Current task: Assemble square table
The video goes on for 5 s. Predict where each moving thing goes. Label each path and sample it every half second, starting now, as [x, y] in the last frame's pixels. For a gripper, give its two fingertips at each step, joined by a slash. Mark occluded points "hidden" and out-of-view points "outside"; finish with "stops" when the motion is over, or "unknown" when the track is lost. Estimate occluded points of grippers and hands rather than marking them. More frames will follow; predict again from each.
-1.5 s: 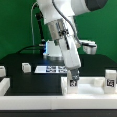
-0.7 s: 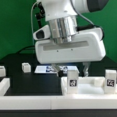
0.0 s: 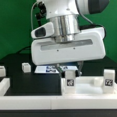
gripper: [64, 78]/[77, 76] [64, 77]/[73, 77] [63, 77]/[73, 77] [64, 70]/[82, 71] [71, 66]/[92, 65] [73, 63]/[92, 64] [75, 66]/[90, 67] [77, 64]/[90, 66] [83, 68]/[91, 70] [77, 70]/[81, 74] [81, 78]/[85, 83]

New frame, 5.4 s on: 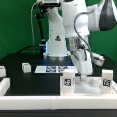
white square tabletop: [86, 89] [87, 89] [87, 89] [80, 86] [71, 85] [64, 84] [65, 83] [68, 82] [69, 81] [76, 82] [76, 82]
white table leg with tags: [69, 83] [72, 83] [72, 83] [70, 81] [70, 80] [74, 79] [81, 76] [87, 73] [91, 70] [98, 70] [98, 70]
white table leg with tags: [107, 83] [110, 82] [110, 82] [103, 79] [94, 75] [85, 71] [82, 69] [76, 67] [69, 65] [71, 66] [70, 66]
gripper: [82, 79]/[84, 81] [82, 80]/[83, 80] [82, 80]/[83, 80] [71, 77]/[71, 78] [66, 78]/[67, 78] [45, 79]/[47, 79] [47, 80]/[48, 80] [45, 81]/[46, 81] [50, 81]/[51, 81] [66, 83]/[67, 83] [66, 83]/[66, 83]

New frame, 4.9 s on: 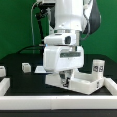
white square tabletop: [75, 82] [78, 82] [83, 84] [85, 85] [88, 87] [88, 89] stops
white table leg with tags: [98, 70] [99, 70] [98, 70] [99, 71] [99, 72] [99, 73] stops
white table leg with tags: [71, 66] [68, 67] [68, 69] [68, 70] [68, 72] [68, 73] stops
gripper: [65, 83]/[66, 83] [74, 84]/[75, 84] [81, 85]/[81, 85] [84, 87]/[84, 87] [92, 91]/[92, 91] [92, 95]/[92, 95] [94, 96]/[90, 94] [94, 96]/[89, 94] [79, 69]/[78, 71] [70, 65]/[76, 67] [48, 57]/[63, 58]

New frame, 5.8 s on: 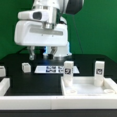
white table leg with tags: [26, 67] [26, 67] [26, 67] [26, 67] [26, 67] [26, 67] [26, 67] [26, 67] [26, 67] [27, 67] [28, 60]
gripper: [34, 60]/[49, 59] [35, 60]/[49, 60] [28, 63]/[42, 60] [26, 65]/[39, 61] [24, 66]/[37, 62] [25, 68]/[38, 65] [20, 66]/[33, 64] [20, 67]/[34, 65] [22, 69]/[30, 68] [23, 69]/[29, 68] [26, 60]/[32, 59]

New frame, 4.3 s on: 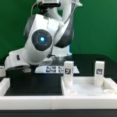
white table leg with tags: [26, 67] [27, 65] [30, 54] [41, 50] [51, 46] [61, 41] [70, 45] [79, 49] [89, 55] [95, 65] [106, 70]
gripper: [23, 69]/[29, 68] [23, 68]/[29, 67] [27, 54]/[33, 53] [37, 45]/[44, 44] [34, 41]/[41, 40] [56, 38]/[64, 37] [63, 34]/[71, 33] [74, 43]/[83, 43] [83, 46]/[93, 46] [88, 56]/[97, 57] [102, 62]/[111, 62]

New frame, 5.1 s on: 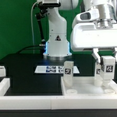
white table leg with tags: [108, 71] [110, 74] [111, 79] [111, 81] [111, 82] [111, 82] [111, 82] [111, 82] [110, 81] [109, 81] [108, 81]
gripper: [102, 63]/[112, 63] [104, 68]/[113, 68] [107, 71]/[116, 71] [107, 75]/[116, 74] [101, 76]/outside [101, 76]/outside [99, 75]/outside [103, 74]/outside [97, 76]/outside [103, 75]/[114, 76] [108, 75]/[116, 77]

